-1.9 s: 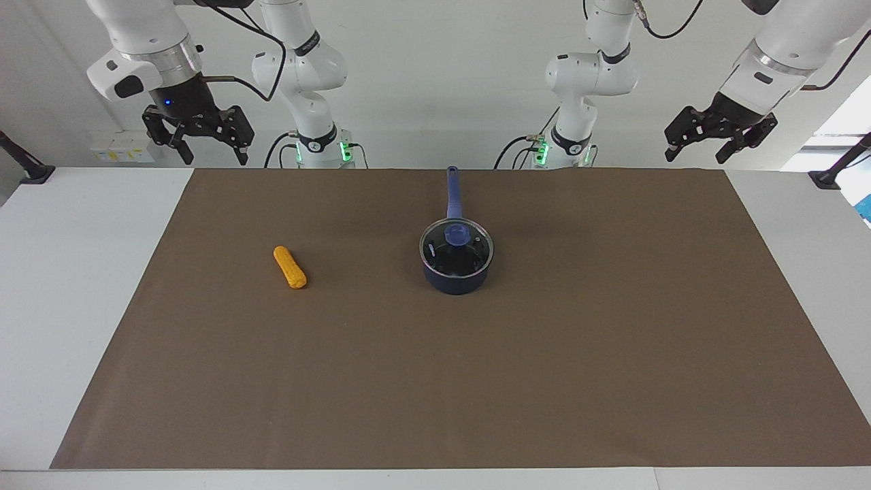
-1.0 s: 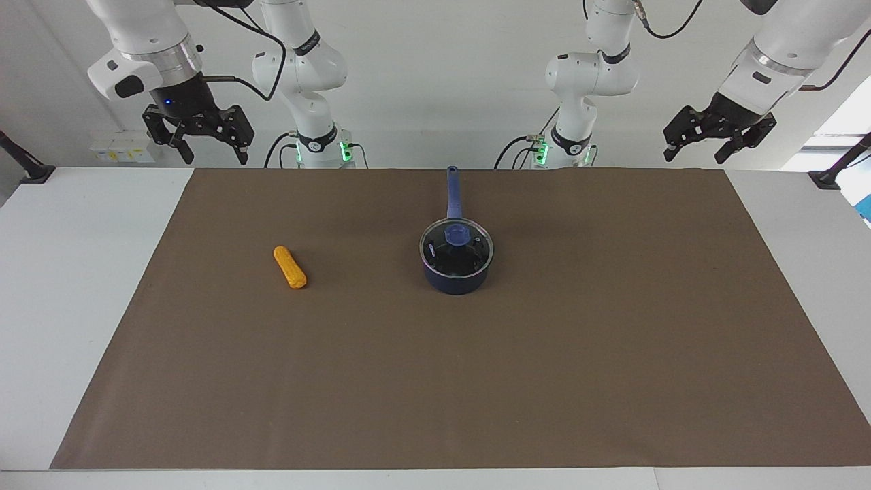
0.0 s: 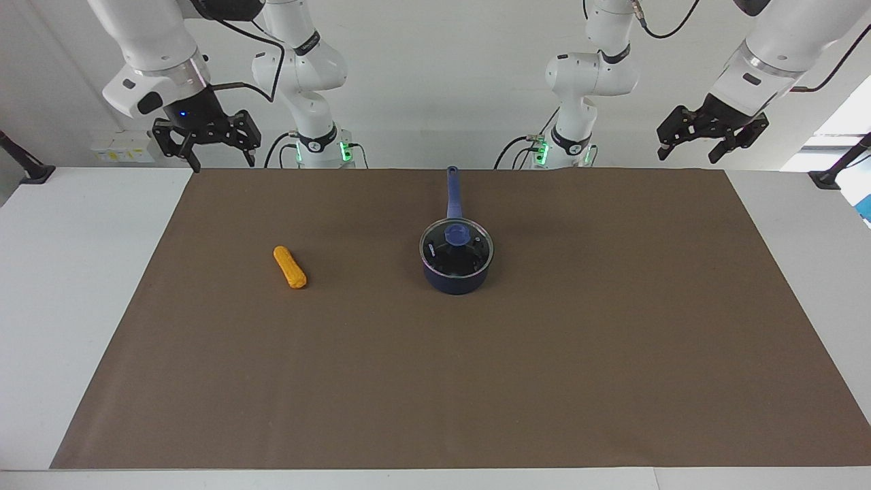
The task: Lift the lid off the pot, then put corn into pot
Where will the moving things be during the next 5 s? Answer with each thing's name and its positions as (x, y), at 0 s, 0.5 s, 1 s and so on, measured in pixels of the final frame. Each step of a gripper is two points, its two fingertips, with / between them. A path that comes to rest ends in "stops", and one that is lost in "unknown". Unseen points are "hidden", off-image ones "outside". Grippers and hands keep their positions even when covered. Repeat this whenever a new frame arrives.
yellow corn cob: (290, 267) (290, 267) (290, 267) (288, 270) (287, 272) (287, 272) (286, 273) (284, 255) (319, 247) (347, 244) (416, 248)
glass lid with blue knob: (456, 246) (456, 246) (456, 246) (456, 246) (456, 246) (456, 246) (459, 246) (463, 241) (516, 251) (560, 261) (610, 264)
robot's left gripper: (637, 154)/(685, 159) (591, 172)/(638, 181) (542, 190)/(586, 201) (494, 211)/(534, 225) (442, 227)/(478, 238) (441, 234)/(477, 244) (448, 239)/(469, 244) (450, 234)/(468, 238) (498, 241)/(517, 243) (582, 260)/(602, 264) (634, 265)/(654, 271)
robot's right gripper: (223, 221)/(265, 205) (252, 269)/(287, 249) (268, 285)/(300, 265) (278, 283)/(295, 273) (282, 282)/(294, 274) (282, 282)/(294, 274) (281, 283)/(293, 275) (277, 263)/(291, 256) (307, 253)/(323, 247) (355, 249)/(371, 245) (437, 254)/(452, 252)

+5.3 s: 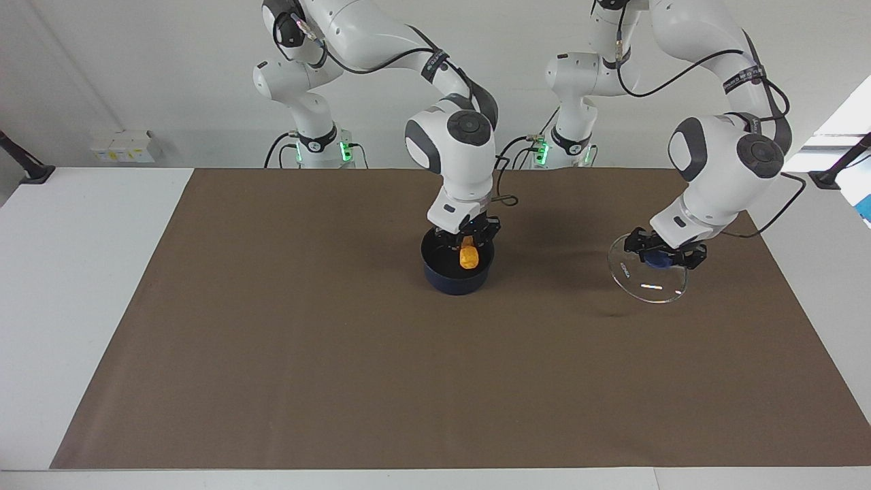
glass lid with blue knob: (648, 267) (645, 252) (634, 256) stops
robot's left gripper: (639, 263)/(658, 269) (638, 248)/(655, 253) (624, 252)/(640, 256) (632, 250)/(669, 260) (642, 263)/(681, 274) (650, 258)/(692, 269) (651, 255)/(695, 257) (663, 221)/(708, 223) (668, 190)/(714, 191) (668, 187)/(713, 186) (667, 173)/(712, 172)
robot's right gripper: (459, 254)/(474, 252) (454, 259)/(468, 258) (451, 260)/(465, 258) (437, 260)/(474, 255) (374, 246)/(418, 245) (305, 205)/(354, 208) (239, 156)/(289, 164) (169, 130)/(219, 137) (182, 151)/(230, 156) (196, 158)/(243, 162) (202, 158)/(249, 161)

